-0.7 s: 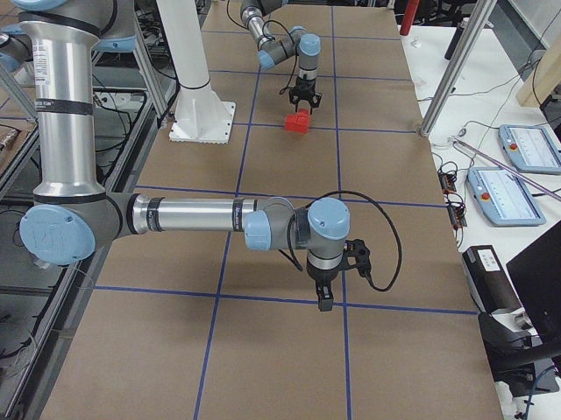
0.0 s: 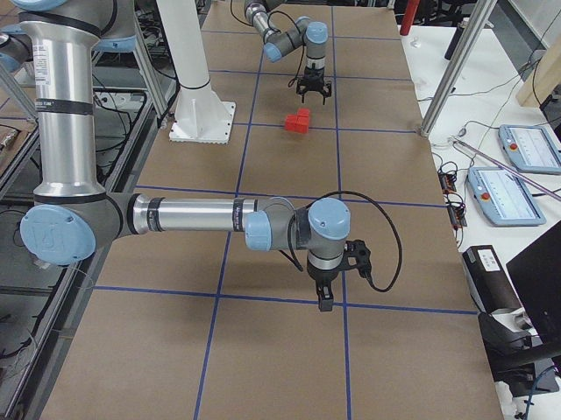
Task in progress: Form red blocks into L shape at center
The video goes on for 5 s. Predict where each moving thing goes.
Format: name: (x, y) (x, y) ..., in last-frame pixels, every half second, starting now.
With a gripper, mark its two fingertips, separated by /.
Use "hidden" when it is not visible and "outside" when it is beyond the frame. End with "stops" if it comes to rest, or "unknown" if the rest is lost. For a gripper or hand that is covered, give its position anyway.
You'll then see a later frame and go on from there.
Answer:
robot's left gripper: (326, 102)/(307, 102) (351, 71)/(333, 74) (353, 28)/(340, 36) outside/(329, 6) outside outside stops

